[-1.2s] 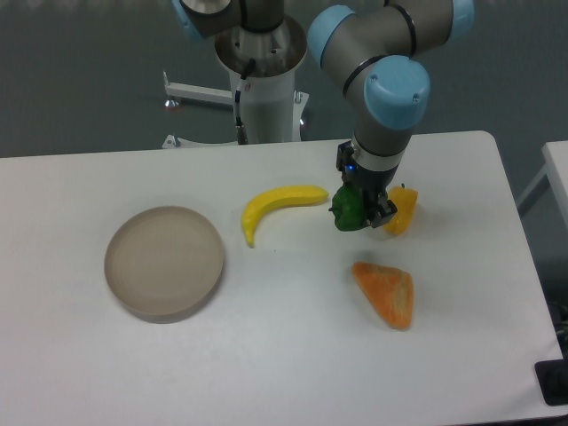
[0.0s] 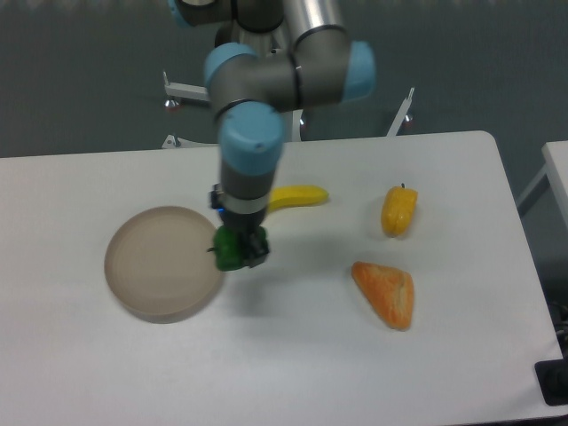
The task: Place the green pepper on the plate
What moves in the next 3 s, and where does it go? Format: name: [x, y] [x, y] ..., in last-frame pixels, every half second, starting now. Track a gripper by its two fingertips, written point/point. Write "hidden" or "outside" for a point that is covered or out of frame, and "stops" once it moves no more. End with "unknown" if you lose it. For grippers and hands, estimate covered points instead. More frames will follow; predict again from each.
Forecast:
green bell pepper: [239, 247] [180, 253] [159, 250] [157, 247] stops
gripper: [238, 253]/[231, 242] [171, 261]/[163, 248] [168, 266]/[145, 229] [179, 261]/[153, 222] [273, 250]/[240, 214] [353, 231]/[326, 193] [355, 235]/[329, 196]

